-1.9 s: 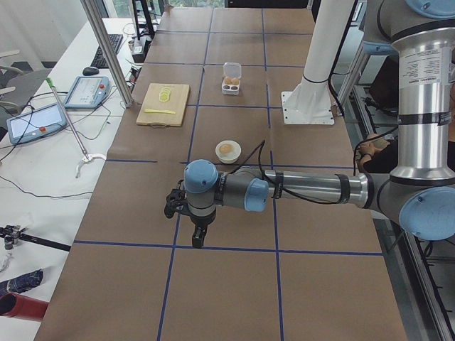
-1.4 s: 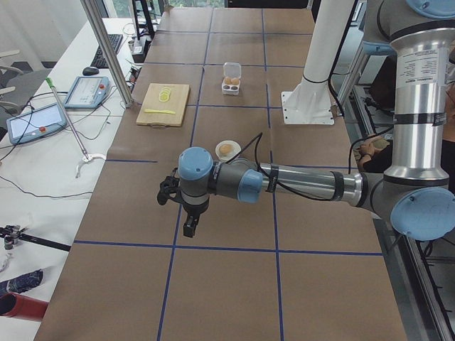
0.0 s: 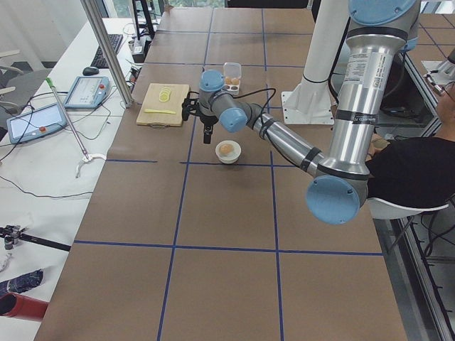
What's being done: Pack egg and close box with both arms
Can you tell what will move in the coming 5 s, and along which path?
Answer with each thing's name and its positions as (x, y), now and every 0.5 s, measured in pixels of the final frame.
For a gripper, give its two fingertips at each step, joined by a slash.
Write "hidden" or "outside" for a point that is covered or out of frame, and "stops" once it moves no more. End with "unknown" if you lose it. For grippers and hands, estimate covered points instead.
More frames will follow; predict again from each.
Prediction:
robot's left gripper: (206, 143)/(209, 126) (225, 151)/(222, 135) (228, 153)/(226, 140) (228, 156)/(226, 143) (229, 157)/(226, 145) (227, 156)/(225, 145) (227, 159)/(225, 147) (228, 159)/(226, 148) (228, 159)/(226, 149) (227, 157)/(226, 150) (229, 149)/(228, 141)

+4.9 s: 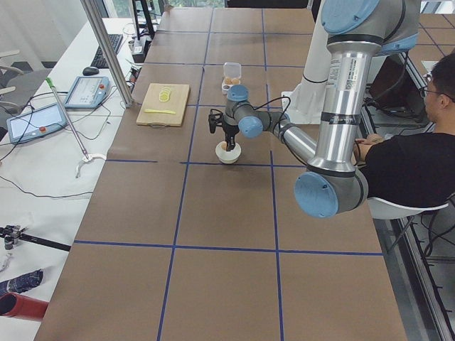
brown egg: (226, 146) (217, 117) (219, 102) (223, 89) (226, 79) (226, 81) (227, 84) (227, 86) hidden hidden hidden
robot's left gripper: (229, 151)/(228, 143) (218, 123)/(218, 115) (220, 96)/(221, 89) (225, 81)/(227, 74) (227, 82)/(230, 75) (226, 85)/(230, 74) (220, 90)/(224, 76) (214, 97)/(218, 83) (200, 107)/(205, 94) (185, 117)/(193, 103) (179, 127)/(189, 114)
robot's right gripper: (230, 7)/(231, 2) (230, 6)/(230, 1) (230, 6)/(230, 1) (230, 6)/(231, 2) (231, 6)/(231, 2) (230, 6)/(231, 2) (228, 5)/(229, 2) (225, 18)/(227, 14) (233, 45)/(234, 42) (239, 66)/(239, 66) (232, 81)/(232, 81)

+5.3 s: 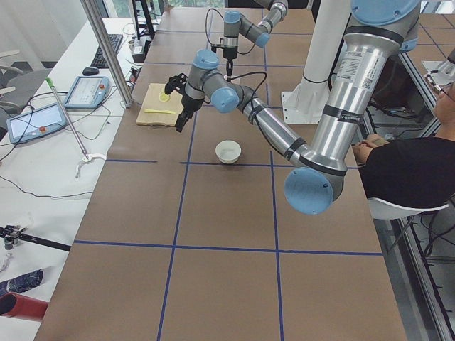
robot's left gripper: (179, 132)/(189, 119) (176, 149)/(187, 135) (156, 189)/(172, 173) (163, 224)/(180, 204) (172, 249)/(186, 227) (181, 249)/(193, 226) (182, 249)/(193, 225) (183, 248)/(192, 224) stops
robot's right gripper: (230, 83)/(230, 83) (216, 61)/(217, 57) (214, 24)/(213, 18) (223, 8)/(223, 2) (226, 8)/(226, 1) (229, 5)/outside stops

